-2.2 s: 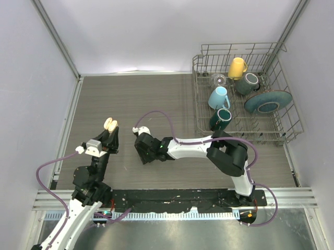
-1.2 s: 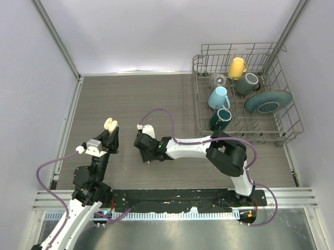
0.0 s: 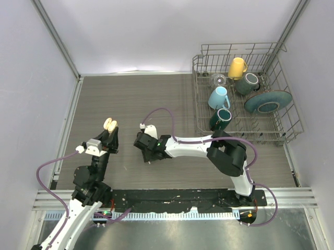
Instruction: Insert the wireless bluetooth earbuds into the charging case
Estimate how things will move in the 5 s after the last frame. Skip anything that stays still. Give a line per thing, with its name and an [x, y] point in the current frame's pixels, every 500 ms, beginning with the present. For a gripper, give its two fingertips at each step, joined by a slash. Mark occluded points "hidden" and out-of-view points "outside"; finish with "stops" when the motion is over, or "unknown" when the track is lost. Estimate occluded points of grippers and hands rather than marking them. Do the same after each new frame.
cream earbud charging case: [110, 124] [110, 124] [110, 124] [110, 124] [110, 124] [110, 124] [110, 124] [117, 125] [126, 126] [135, 128] [136, 128]
small cream earbud: [149, 162] [149, 162] [149, 162] [149, 162] [149, 162] [149, 162] hidden hidden hidden [152, 122] hidden
robot's left gripper: [112, 125]/[117, 126] [112, 125]/[117, 126] [112, 125]/[117, 126] [112, 125]/[117, 126] [112, 125]/[117, 126] [112, 126]/[117, 126] [112, 125]/[117, 126] [116, 125]/[121, 127] [130, 127]/[135, 130] [137, 128]/[140, 132] [137, 128]/[141, 132]
robot's right gripper: [147, 158]/[154, 156] [146, 158]/[153, 156] [146, 159]/[153, 158] [147, 159]/[152, 158] [147, 159]/[151, 158] [148, 159]/[151, 158] [152, 156]/[155, 155] [160, 130]/[163, 130] [159, 115]/[163, 115] [154, 117]/[157, 115] [140, 130]/[143, 128]

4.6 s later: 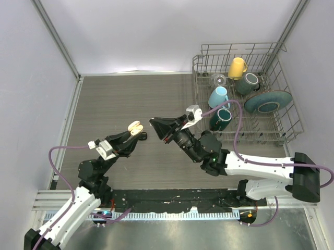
small cream earbud: [151, 123] hidden hidden hidden hidden hidden hidden hidden [131, 130] hidden [137, 133]
robot's right gripper: [151, 119]/[154, 118] [137, 132]/[140, 129] [134, 128]/[137, 125] [134, 128]/[137, 126] [133, 128]/[136, 126] [132, 129]/[135, 126] [132, 129]/[135, 127] [130, 131]/[133, 129] [127, 132]/[132, 128] [125, 132]/[137, 123] [134, 115]/[149, 110]

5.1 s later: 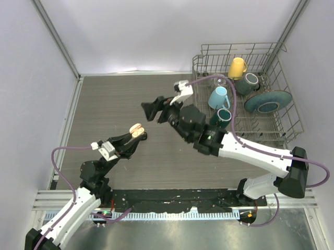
cream earbud charging case: [137, 131] [141, 131] [144, 135] [146, 137] [147, 138] [148, 138] [147, 128] [156, 138] [164, 138] stops
small cream earbud: [137, 133] [141, 134] [144, 138] hidden hidden hidden hidden hidden hidden hidden hidden
robot's left gripper: [138, 131]/[142, 134] [144, 131]/[147, 135] [146, 136]/[149, 140] [149, 138]/[151, 143] [151, 140]/[153, 144] [149, 136]/[151, 140] [147, 129]/[150, 132] [155, 140]/[158, 140] [164, 139]/[167, 138] [163, 137]/[166, 136] [159, 136]/[167, 134]
robot's right gripper: [143, 103]/[157, 101] [151, 114]/[165, 111] [151, 115]/[165, 113] [147, 119]/[161, 117] [143, 119]/[156, 117] [145, 128]/[158, 124] [163, 121]/[177, 118] [172, 116]/[187, 115] [176, 115]/[191, 114] [179, 116]/[194, 115] [182, 115]/[196, 115]

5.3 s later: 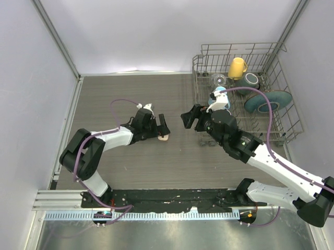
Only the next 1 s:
robot's left gripper: [154, 134]/[169, 131] [145, 123]/[160, 120] [125, 120]/[142, 116]

